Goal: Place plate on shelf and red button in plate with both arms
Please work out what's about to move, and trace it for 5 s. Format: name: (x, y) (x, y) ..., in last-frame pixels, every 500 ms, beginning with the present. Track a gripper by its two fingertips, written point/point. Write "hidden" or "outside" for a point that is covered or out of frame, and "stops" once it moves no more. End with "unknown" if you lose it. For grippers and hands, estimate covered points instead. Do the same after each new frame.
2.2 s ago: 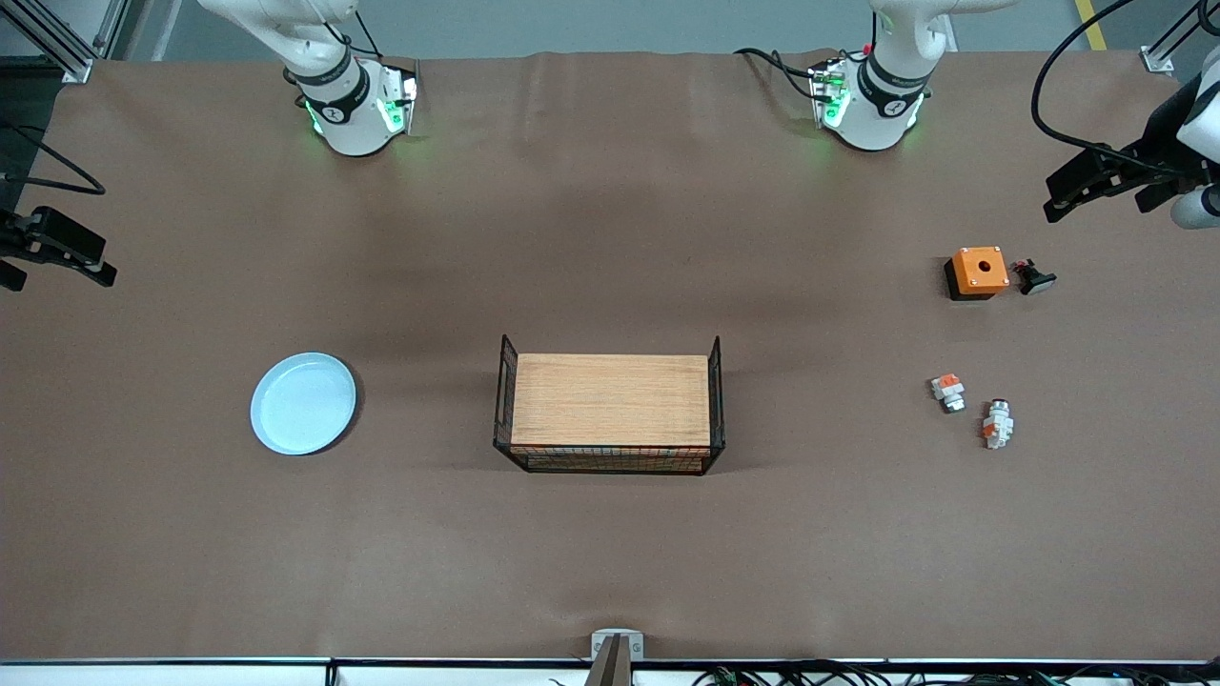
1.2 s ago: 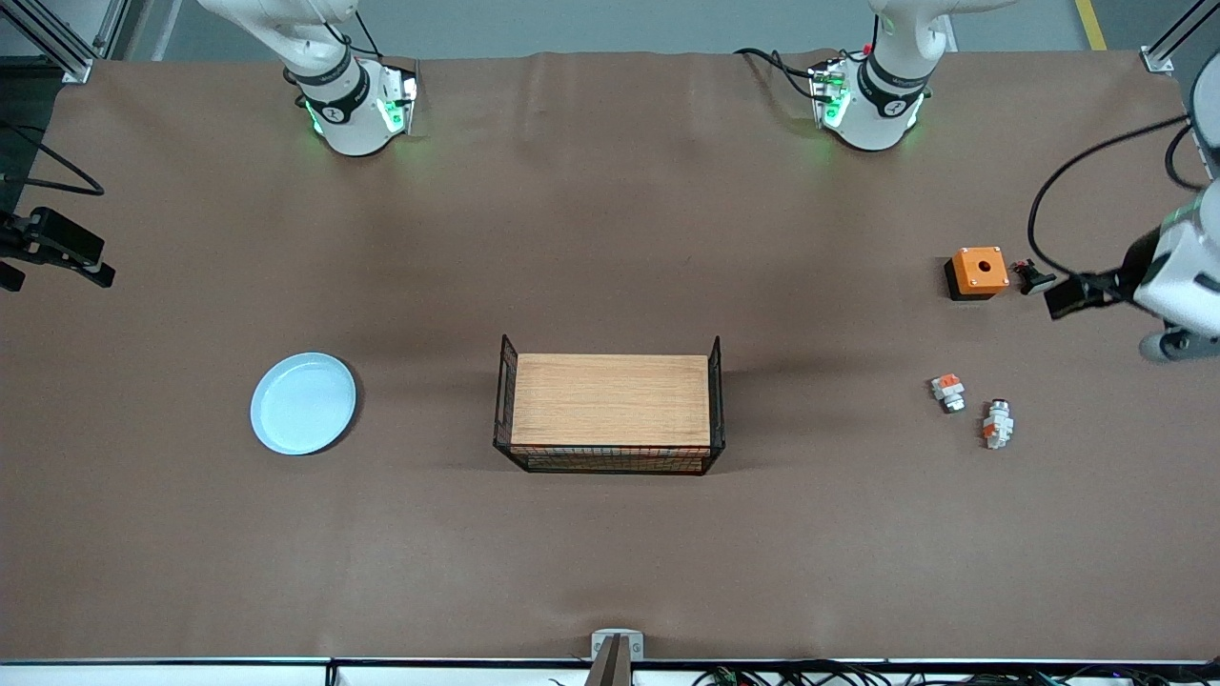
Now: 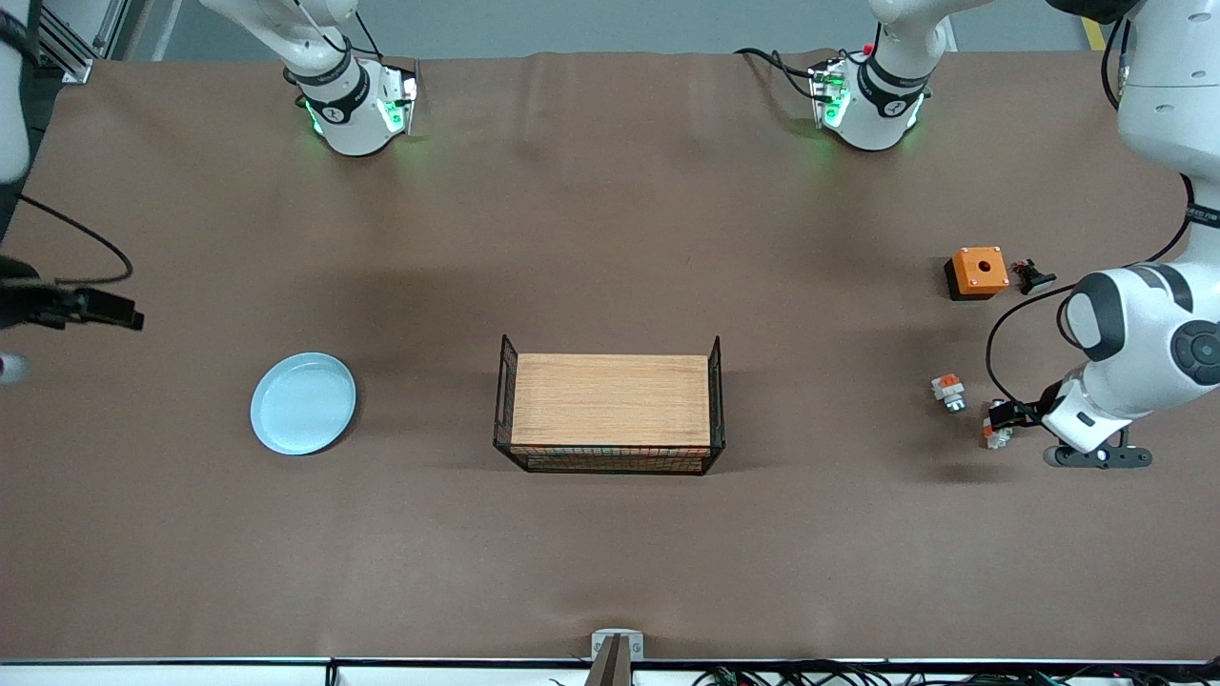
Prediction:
light blue plate: (303, 404) (303, 404) (303, 404) (303, 404) (303, 404) (304, 407) (305, 412) (299, 412) (297, 360) (376, 287) (491, 288)
red button with white body: (997, 423) (1004, 425) (1012, 428) (1019, 419) (1027, 398) (1022, 382) (1012, 369) (1005, 349) (999, 338) (997, 331) (966, 323)
robot's left gripper: (997, 427)/(1050, 428) (982, 425)/(1020, 426) (988, 433)/(1007, 434) (1029, 417)/(1050, 418) (1023, 393)/(1046, 393) (1004, 389)/(1026, 388) (997, 368)/(1020, 368) (989, 348)/(1012, 347) (985, 337)/(1008, 337) (984, 330)/(1007, 330) (957, 327)/(979, 326)
robot's right gripper: (69, 323)/(140, 324) (149, 398)/(207, 399) (203, 417)/(254, 418) (215, 406)/(262, 414) (235, 404)/(271, 412) (248, 406)/(264, 410) (254, 404)/(256, 404) (242, 402)/(243, 402) (235, 347)/(237, 347) (302, 246)/(303, 247) (483, 199)/(484, 201)

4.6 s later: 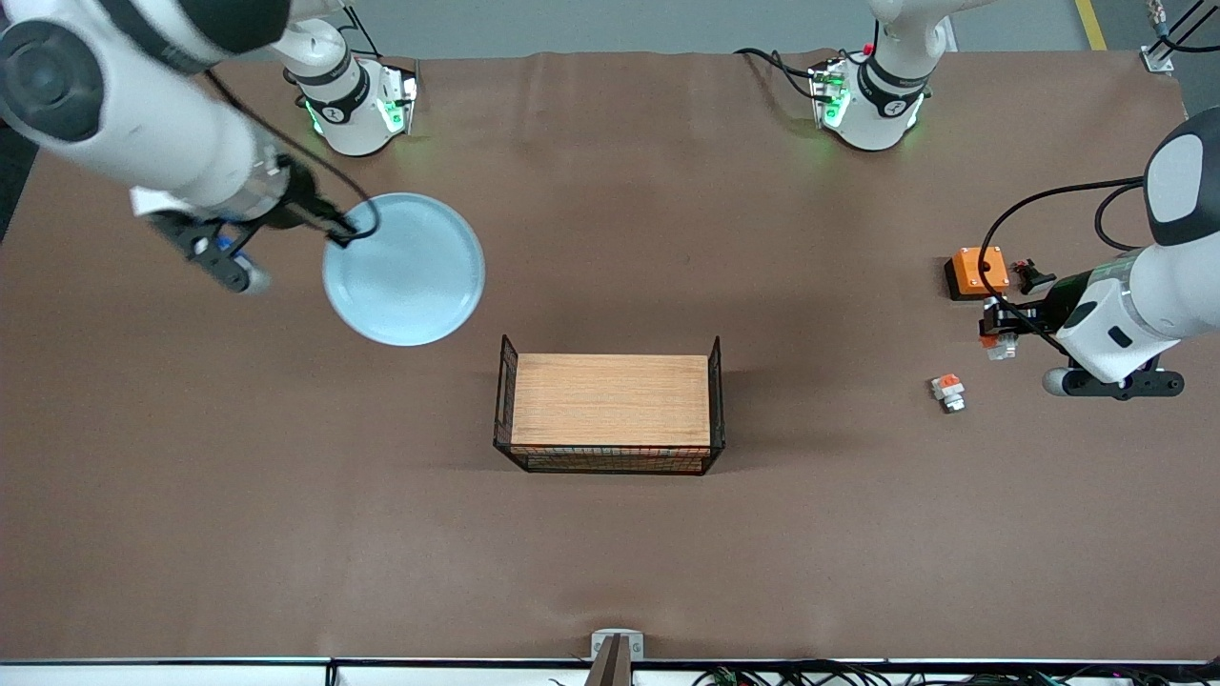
light blue plate: (404, 269) (521, 294) (589, 326) (606, 359) (611, 377) (609, 387) stops
red button with white body: (997, 330) (955, 321) (915, 314) (883, 314) (857, 313) (831, 311) (817, 311) (807, 313) (784, 320) (761, 328) (710, 339)
robot's left gripper: (984, 329)/(1007, 330) (945, 326)/(967, 324) (898, 318)/(920, 313) (871, 319)/(893, 313) (839, 322)/(861, 315) (814, 318)/(835, 310) (798, 319)/(820, 311) (792, 319)/(813, 311) (788, 322)/(809, 314) (755, 335)/(775, 325) (679, 349)/(697, 338)
robot's right gripper: (343, 225)/(345, 226) (525, 205)/(526, 207) (573, 270)/(573, 271) (596, 294)/(596, 296) (599, 320)/(599, 322) (597, 331)/(597, 332) (592, 327)/(596, 351) (580, 302)/(591, 357) (543, 235)/(572, 290) (386, 183)/(437, 224) (243, 204)/(299, 229)

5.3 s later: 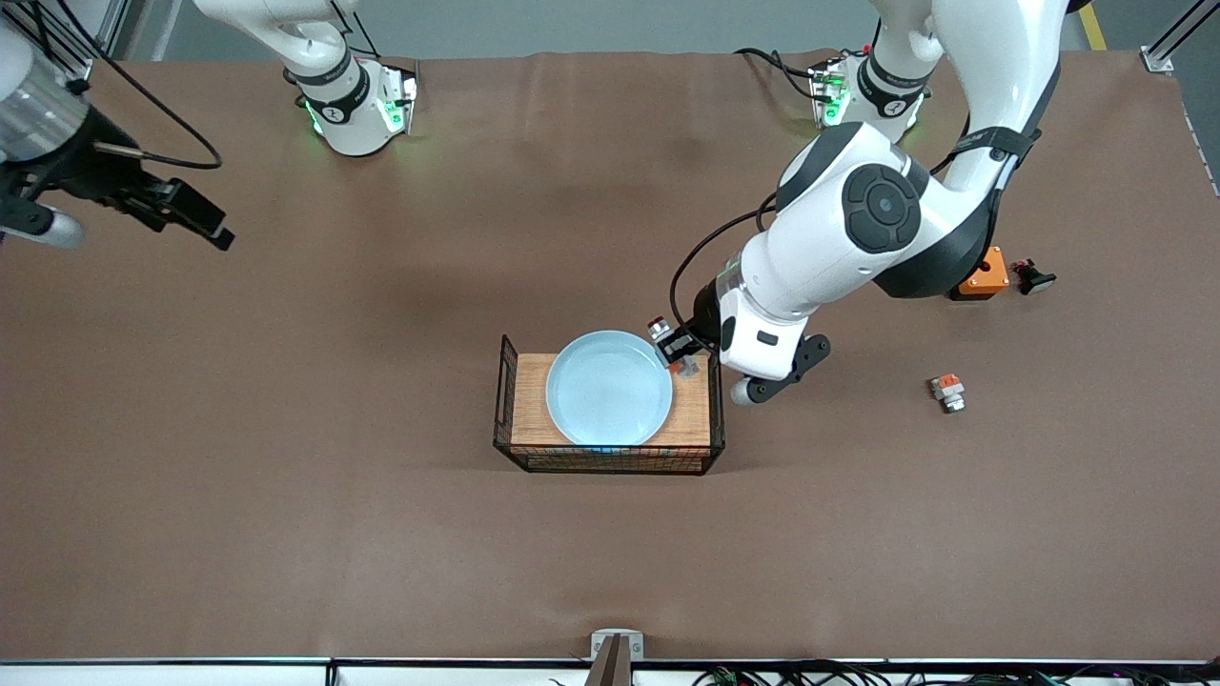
red button with white body: (673, 347) (655, 349) (622, 356) (621, 366) (618, 362) (623, 354) (629, 345) stops
robot's left gripper: (661, 358)/(679, 347) (641, 357)/(660, 346) (606, 362)/(624, 352) (607, 375)/(625, 366) (608, 365)/(627, 357) (614, 351)/(644, 338) (637, 383)/(687, 356) (727, 392)/(783, 361) (965, 366)/(1034, 340) (1102, 270)/(1180, 249) (1082, 237)/(1165, 223)
robot's right gripper: (165, 227)/(226, 243) (118, 257)/(183, 272) (94, 271)/(167, 281) (94, 281)/(168, 290) (65, 279)/(139, 292) (46, 281)/(123, 289) (47, 282)/(124, 289) (48, 282)/(126, 289) (48, 282)/(126, 289) (47, 283)/(125, 289) (38, 278)/(122, 283)

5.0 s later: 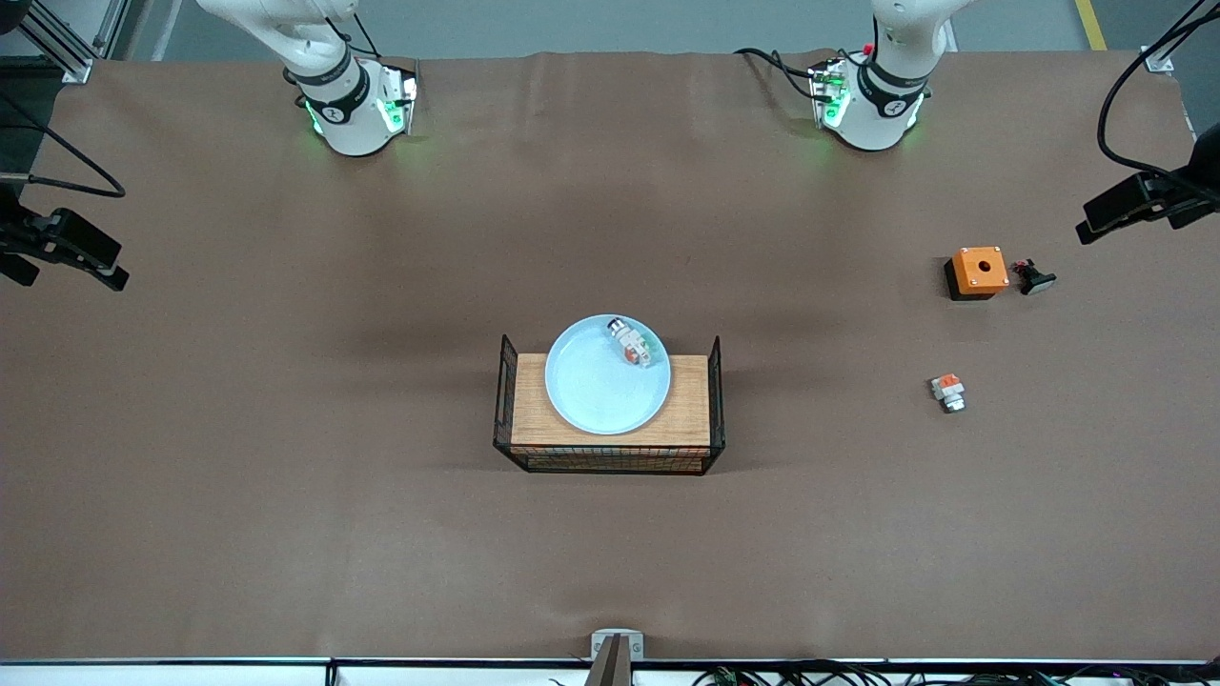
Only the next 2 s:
robot's left gripper: (1082, 237)/(1165, 223) (1046, 217)/(1131, 208) (1046, 193)/(1130, 184) (1023, 187)/(1101, 183) (1039, 188)/(1119, 182)

